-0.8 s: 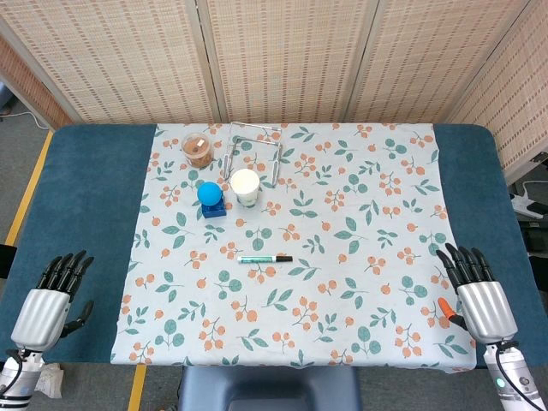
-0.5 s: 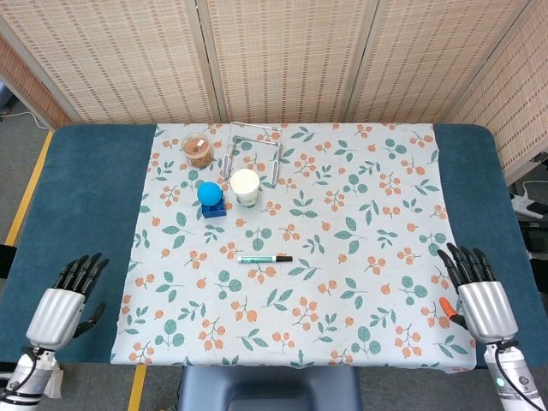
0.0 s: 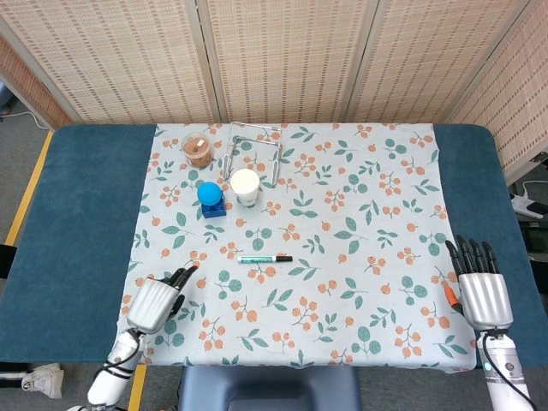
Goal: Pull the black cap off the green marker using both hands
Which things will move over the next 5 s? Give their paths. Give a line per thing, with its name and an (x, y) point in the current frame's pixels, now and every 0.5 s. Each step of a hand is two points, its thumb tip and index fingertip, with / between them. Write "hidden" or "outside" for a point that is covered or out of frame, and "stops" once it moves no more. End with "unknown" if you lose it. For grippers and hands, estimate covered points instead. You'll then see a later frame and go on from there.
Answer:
left robot hand: (183, 296)/(196, 267) (242, 278)/(256, 256) (256, 266)/(265, 253) (255, 264)/(263, 253) (258, 267)/(265, 255) (261, 266)/(268, 254) (259, 261)/(265, 249) stops
right robot hand: (446, 287)/(447, 241) (440, 287)/(443, 241) (444, 283)/(447, 241) (441, 289)/(443, 242) (440, 289)/(441, 243) (388, 283)/(383, 246) (327, 278)/(321, 254) (294, 271)/(290, 255) (283, 264)/(280, 252) stops

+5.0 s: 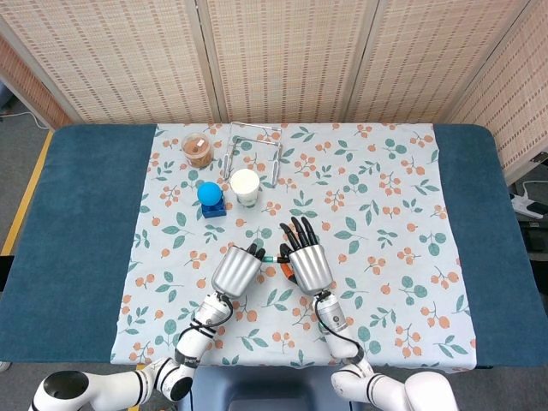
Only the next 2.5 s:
green marker: (262, 259) (260, 254) (242, 249) (221, 245) (214, 248) (214, 248)
black marker cap: (285, 260) (287, 256) (296, 257) (303, 258) stops
left robot hand: (258, 263)/(264, 250) (256, 259)/(262, 246) (238, 253)/(244, 240) (218, 249)/(223, 235) (214, 254)/(225, 233) (176, 264)/(190, 224)
right robot hand: (283, 264)/(282, 253) (284, 260)/(285, 249) (294, 261)/(294, 250) (301, 262)/(301, 251) (302, 262)/(293, 228) (387, 269)/(380, 229)

